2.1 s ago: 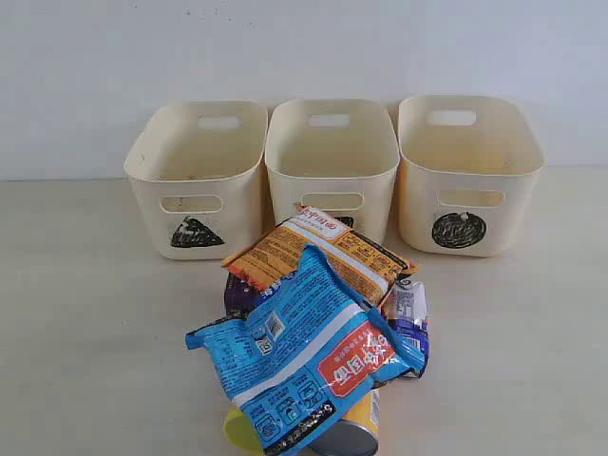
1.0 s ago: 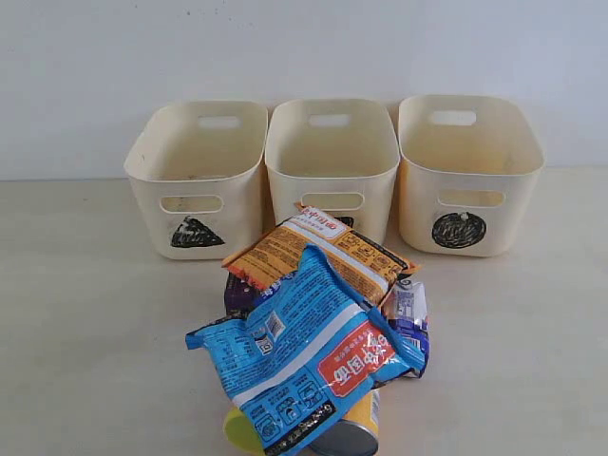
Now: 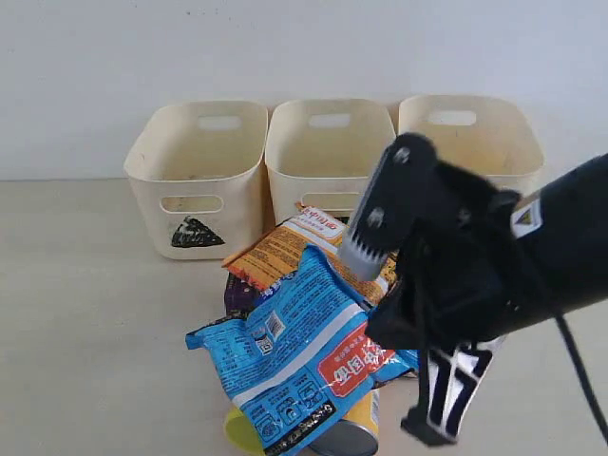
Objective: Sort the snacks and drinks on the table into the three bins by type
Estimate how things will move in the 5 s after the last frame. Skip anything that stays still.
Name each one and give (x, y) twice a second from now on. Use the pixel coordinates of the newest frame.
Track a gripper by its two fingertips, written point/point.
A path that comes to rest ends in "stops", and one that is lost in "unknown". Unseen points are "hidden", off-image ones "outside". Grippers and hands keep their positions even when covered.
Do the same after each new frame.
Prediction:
blue snack bag: (304, 350) (304, 350) (304, 350) (305, 350) (306, 350) (318, 312) (340, 243) (390, 126) (436, 77) (442, 137) (446, 165)
robot's right gripper: (374, 338)/(374, 338) (312, 358)/(312, 358) (339, 396)/(279, 296) (351, 382)/(278, 299) (331, 338)/(320, 329) (344, 303)/(339, 298) (363, 222)/(360, 215) (420, 101)/(423, 96) (466, 66)/(471, 64) (459, 116)/(463, 115) (433, 120)/(499, 102)

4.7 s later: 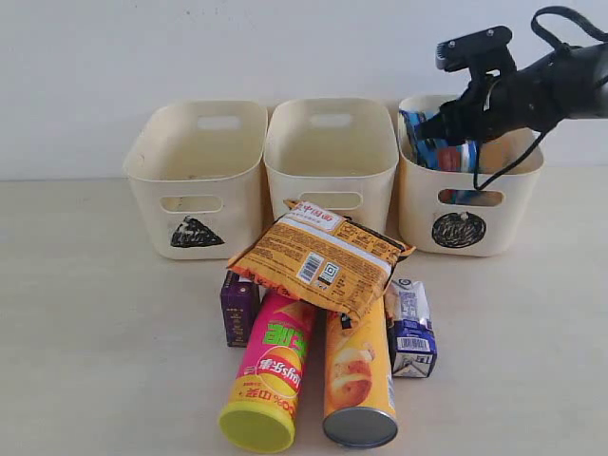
blue snack bag: (445, 162) (446, 167) (447, 171) stops
orange snack bag: (321, 261) (321, 261) (321, 261) (321, 261) (320, 255) (320, 233) (339, 185) (358, 138) (409, 79) (439, 81) (435, 121)
robot's right gripper: (444, 130)/(473, 122) (469, 116)/(519, 97) (440, 171)/(440, 171) (296, 277)/(335, 214) (299, 299)/(333, 235) (312, 271)/(325, 240) (318, 244)/(329, 221) (340, 186)/(354, 161) (398, 89)/(420, 65) (430, 86)/(454, 72) (421, 141)/(476, 113)

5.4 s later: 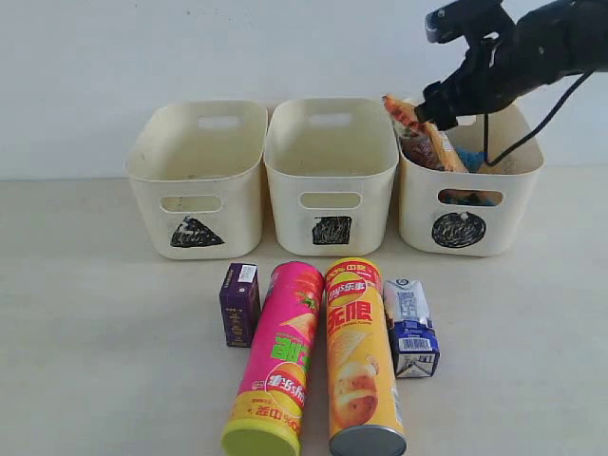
robot's right gripper: (435, 114)/(486, 91) (473, 142)/(473, 141) (413, 234)/(413, 234) (356, 305)/(356, 305) (316, 355)/(316, 355) (343, 343)/(362, 332) (324, 365)/(394, 344) (316, 363)/(383, 348) (315, 359)/(383, 348) (317, 359)/(385, 346) (327, 385)/(392, 370)

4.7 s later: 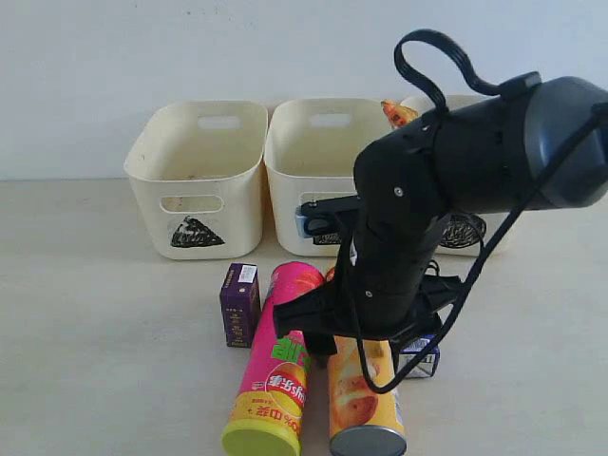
orange chip can: (361, 358) (361, 358) (365, 358) (372, 367) (379, 376) (387, 385) (367, 370) (376, 369) (332, 274) (289, 179) (228, 104)
pink chip can: (279, 361) (273, 361) (272, 362) (271, 365) (270, 368) (270, 371) (269, 367) (275, 367) (279, 367) stops
purple drink carton: (241, 305) (241, 305) (241, 305) (241, 305) (240, 305) (239, 305) (228, 306) stops
robot's right gripper: (319, 362)/(386, 349) (327, 384)/(392, 369) (331, 382)/(393, 367) (348, 333)/(413, 316) (384, 418)/(447, 398) (364, 418)/(424, 400) (336, 407)/(398, 390) (356, 437)/(413, 417) (368, 392)/(429, 368) (316, 271)/(376, 246) (213, 173)/(265, 151)

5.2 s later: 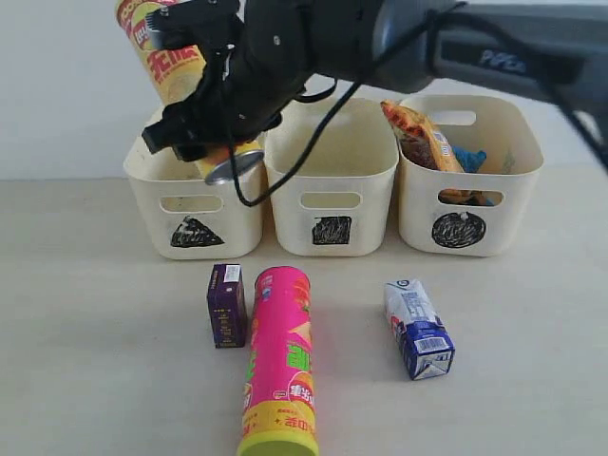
orange chip can: (188, 84) (184, 93) (196, 141) (200, 188) (200, 188) hidden (200, 188) stops
pink chip can: (280, 367) (282, 367) (283, 367) (285, 367) (283, 367) (283, 367) (284, 367) (291, 364) (297, 361) (303, 351) (291, 243)
robot's right gripper: (179, 150)/(229, 131) (179, 135)/(222, 123) (179, 142)/(228, 129) (197, 138)/(197, 138) (146, 168)/(147, 168) (191, 243)/(191, 243) (234, 333)/(323, 287) (258, 369)/(341, 327) (258, 398)/(324, 367) (279, 385)/(338, 358) (266, 265)/(331, 241)

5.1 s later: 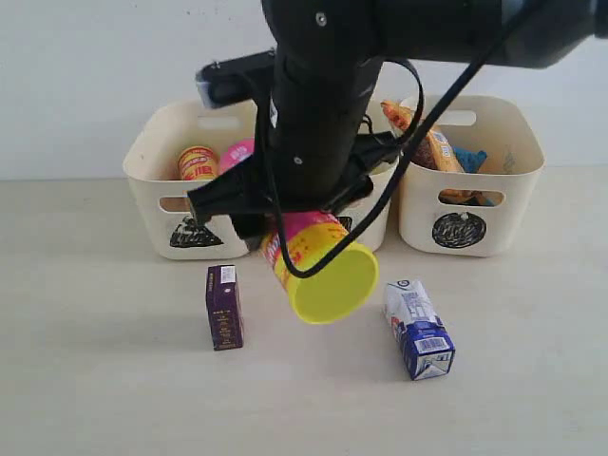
pink chip can: (290, 228) (220, 134) (175, 74) (199, 130) (223, 170) (223, 172) (223, 173) (223, 173) (223, 173) hidden hidden
robot's right gripper: (255, 248)/(320, 224) (147, 137)/(208, 121) (158, 83)/(206, 73) (175, 135)/(229, 118) (162, 119)/(212, 101) (223, 183)/(224, 183) (150, 214)/(202, 203) (169, 277)/(240, 253) (192, 330)/(259, 303) (199, 301)/(250, 281) (309, 264)/(310, 264)

